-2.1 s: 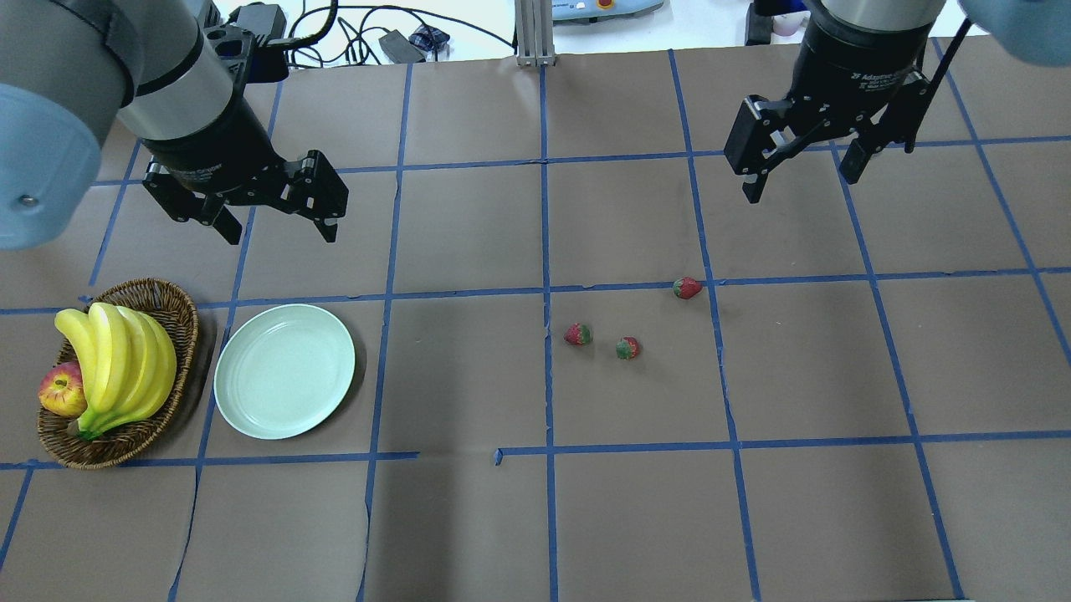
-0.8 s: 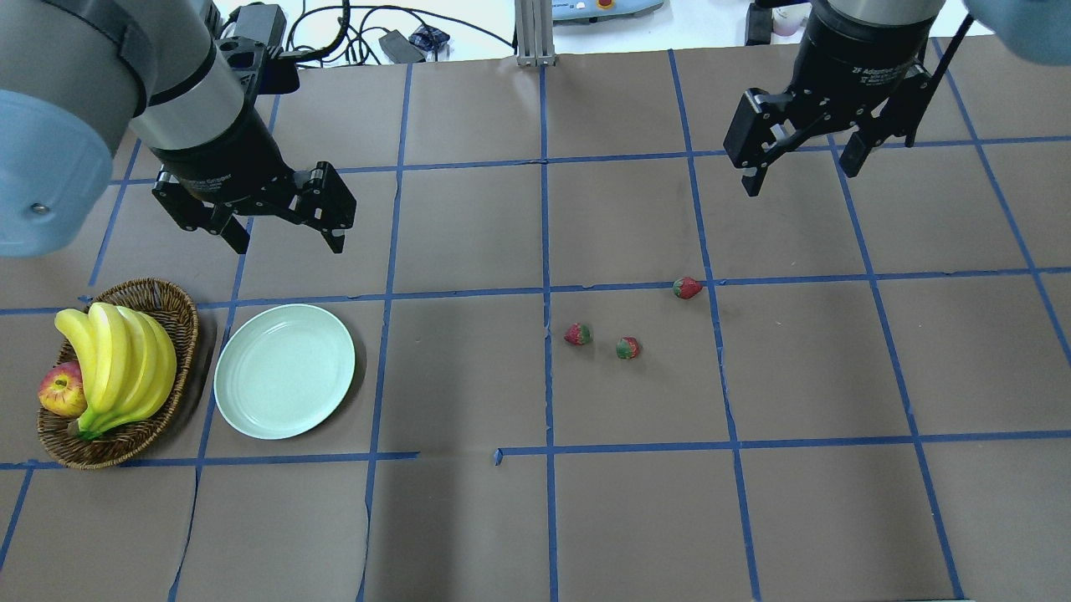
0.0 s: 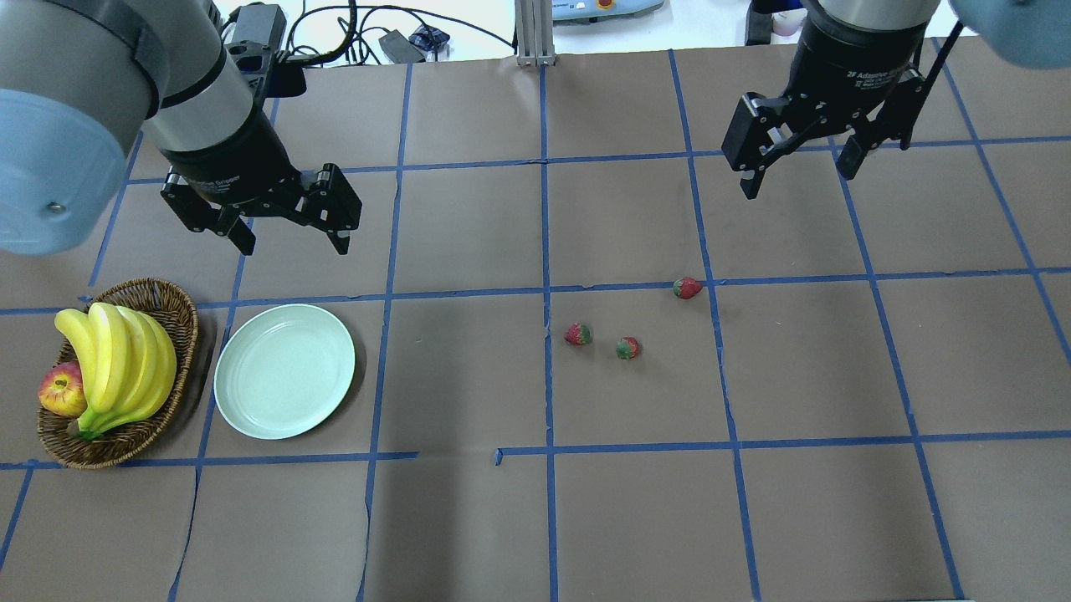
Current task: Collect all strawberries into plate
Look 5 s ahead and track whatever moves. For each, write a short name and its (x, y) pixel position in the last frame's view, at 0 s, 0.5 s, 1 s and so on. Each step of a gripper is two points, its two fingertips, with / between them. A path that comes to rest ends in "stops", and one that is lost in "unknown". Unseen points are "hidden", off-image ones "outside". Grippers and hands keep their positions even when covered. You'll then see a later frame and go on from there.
red strawberry: (688, 288) (688, 288) (688, 288) (688, 288) (688, 288) (688, 288) (688, 288) hidden hidden hidden (688, 264)
robot's right gripper: (750, 192)/(839, 174) (735, 196)/(821, 183) (703, 236)/(772, 222) (680, 280)/(738, 262) (671, 292)/(724, 272) (669, 302)/(719, 282) (668, 310)/(715, 289) (685, 309)/(710, 297) (695, 301)/(695, 301) (695, 290)/(697, 289) (670, 263)/(713, 247)

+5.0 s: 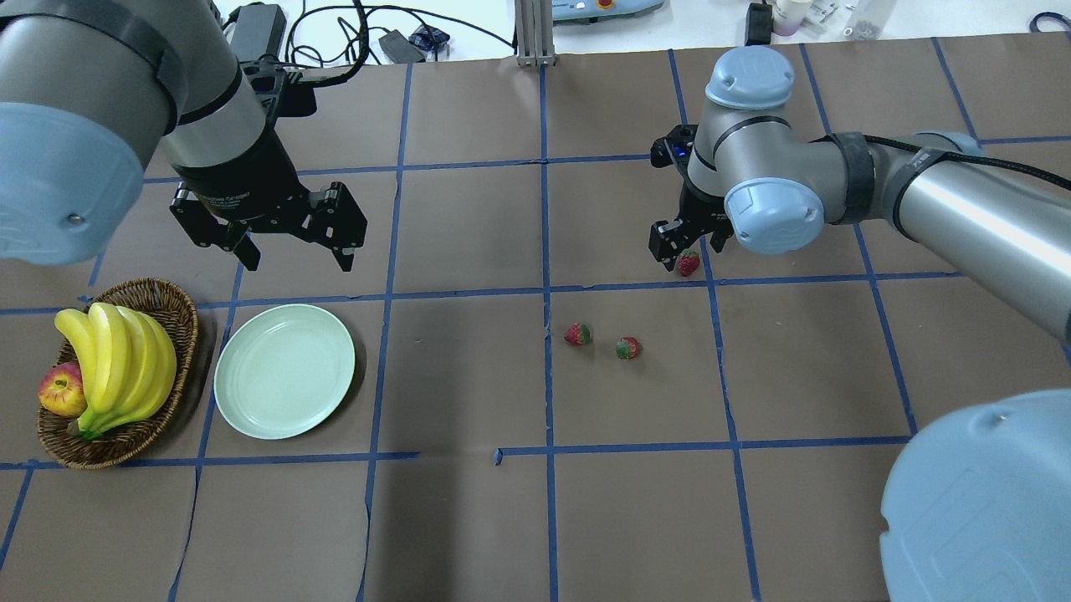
red strawberry: (688, 264) (688, 264) (688, 264) (689, 253) (649, 251) (583, 268) (527, 305) (501, 332) (492, 333) stops
robot's right gripper: (672, 265)/(713, 249) (661, 257)/(712, 239) (666, 265)/(705, 251) (678, 258)/(695, 252) (663, 238)/(682, 232) (566, 267)/(587, 263) (501, 314)/(522, 310) (490, 334)/(510, 329) (481, 337)/(520, 329) (484, 324)/(546, 309) (565, 303)/(629, 287)

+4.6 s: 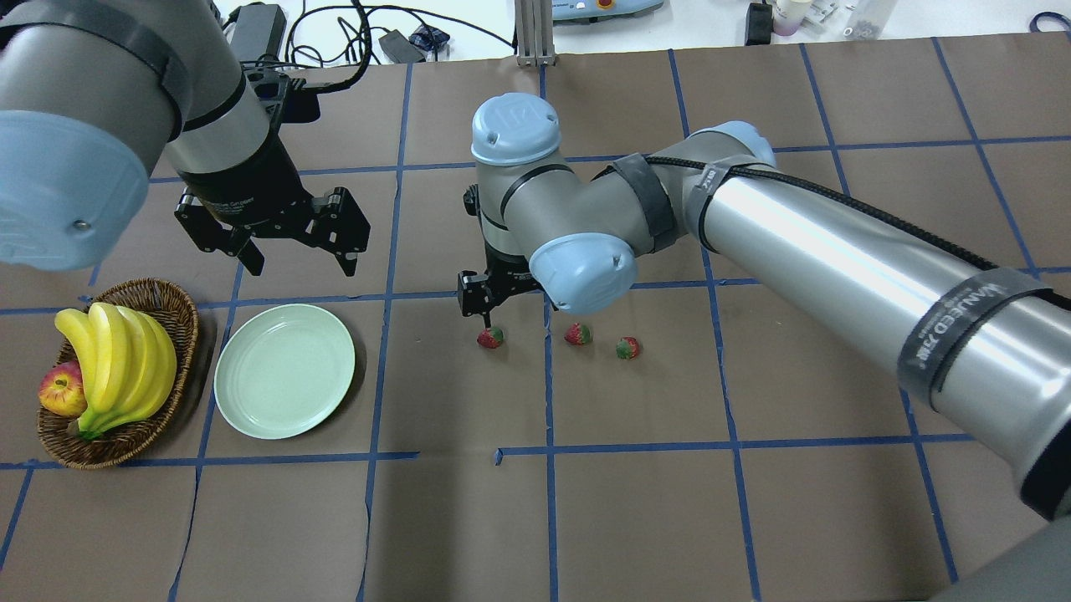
red strawberry: (627, 348) (627, 348) (627, 348) (627, 348) (627, 348) (628, 347) (631, 327) (630, 304) (585, 276) (540, 302) (526, 323)
robot's left gripper: (265, 269)/(349, 269) (266, 271)/(351, 270) (274, 279)/(358, 277) stops
robot's right gripper: (491, 322)/(553, 307) (575, 303)/(638, 286) (619, 323)/(684, 315) (609, 343)/(672, 344) (607, 348)/(668, 349) (611, 357)/(662, 358) (627, 359)/(645, 359) (623, 319)/(643, 319) (573, 294)/(592, 294) (529, 322)/(548, 322) (517, 343)/(536, 343)

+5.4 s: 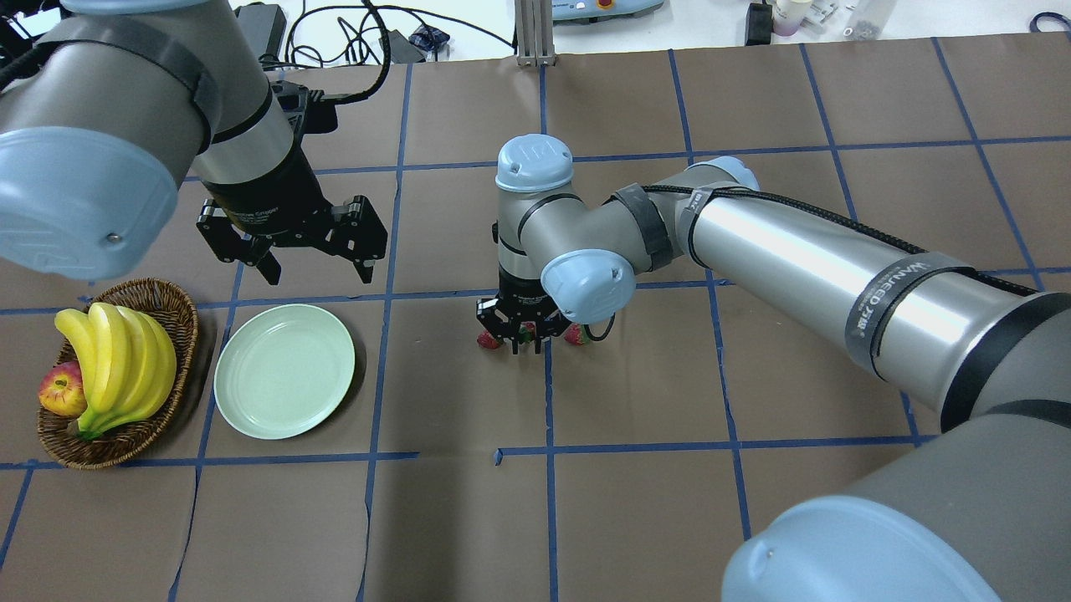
red strawberry: (577, 334) (577, 334) (577, 334) (577, 334) (577, 334) (577, 334) (577, 334) (577, 334) (580, 330) (570, 300) (531, 277)
robot's left gripper: (282, 278)/(366, 276) (282, 279)/(366, 276) (282, 279)/(366, 276) (282, 279)/(366, 277) (282, 280)/(366, 277) (283, 284)/(367, 281) (286, 293)/(369, 291) (286, 293)/(369, 291) (286, 293)/(369, 291) (275, 281)/(360, 279) (233, 256)/(324, 256)
robot's right gripper: (518, 349)/(537, 349) (501, 345)/(555, 344) (506, 317)/(571, 312) (554, 331)/(613, 309) (565, 344)/(608, 305) (566, 348)/(595, 302) (558, 353)/(583, 308) (560, 355)/(582, 315) (574, 341)/(582, 326) (571, 305)/(581, 289) (520, 280)/(534, 265)

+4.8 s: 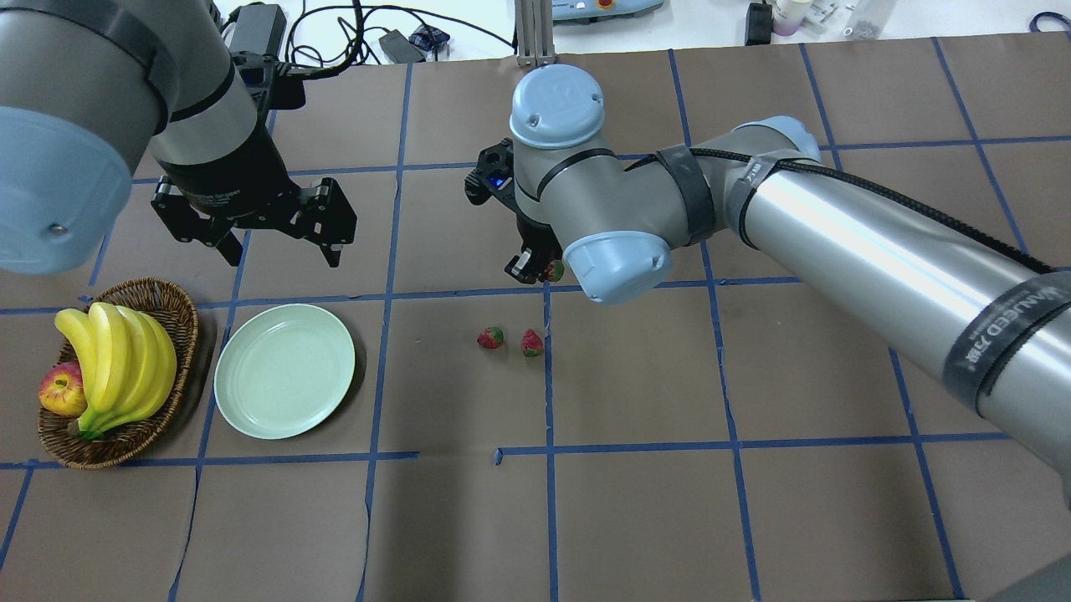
red strawberry: (551, 269) (493, 291) (440, 312) (441, 323) (441, 335) stops
robot's left gripper: (244, 260)/(334, 260) (226, 251)/(318, 252) (222, 252)/(315, 253) (203, 255)/(297, 257) (192, 258)/(287, 260) (188, 260)/(283, 262) (188, 260)/(283, 262) (194, 264)/(288, 266) (212, 268)/(303, 269) (243, 274)/(328, 275) (308, 287)/(382, 278)
robot's right gripper: (541, 277)/(554, 261) (476, 295)/(490, 280) (442, 315)/(456, 301) (438, 326)/(452, 312) (434, 343)/(448, 329) (437, 355)/(456, 336) (428, 336)/(472, 292) (548, 265)/(602, 229) (736, 215)/(801, 187) (776, 202)/(856, 184) (774, 193)/(866, 185)

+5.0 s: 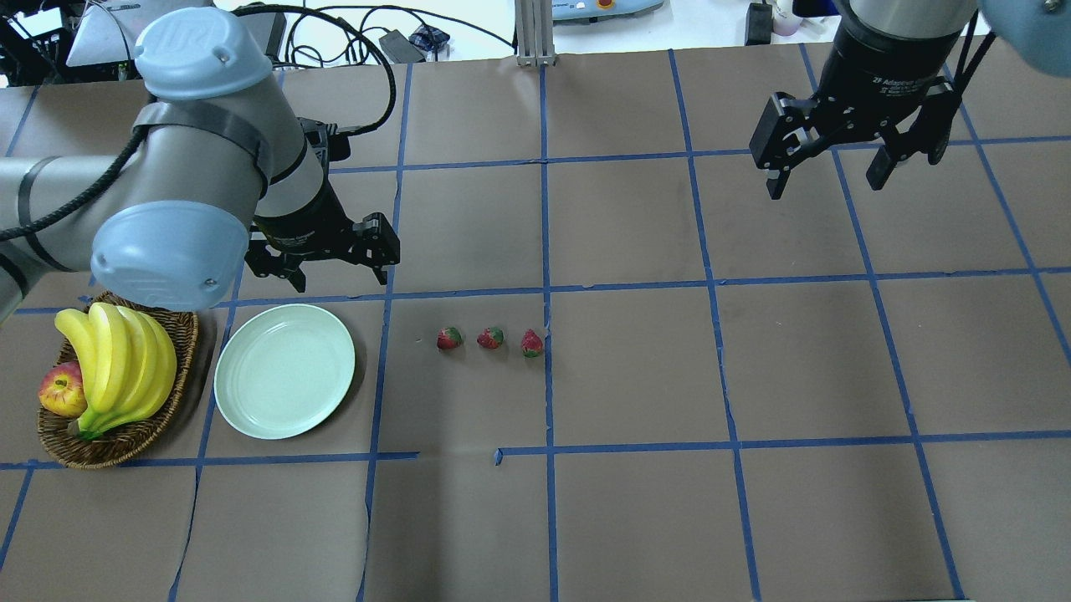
red strawberry: (449, 338) (449, 338) (449, 338) (449, 338) (449, 338) (449, 338) (447, 341) (408, 325) (335, 318) (289, 343) (251, 375)
robot's left gripper: (306, 286)/(380, 278) (339, 315)/(404, 286) (383, 320)/(434, 281) (408, 334)/(453, 295) (426, 351)/(466, 313) (429, 363)/(466, 328) (442, 355)/(456, 341) (411, 335)/(428, 323) (323, 328)/(346, 321) (275, 355)/(301, 351) (251, 332)/(317, 321)
robot's right gripper: (775, 193)/(867, 184) (763, 203)/(854, 197) (764, 212)/(855, 206) (761, 226)/(850, 220) (757, 241)/(845, 235) (756, 244)/(843, 238) (756, 244)/(843, 238) (754, 240)/(841, 234) stops

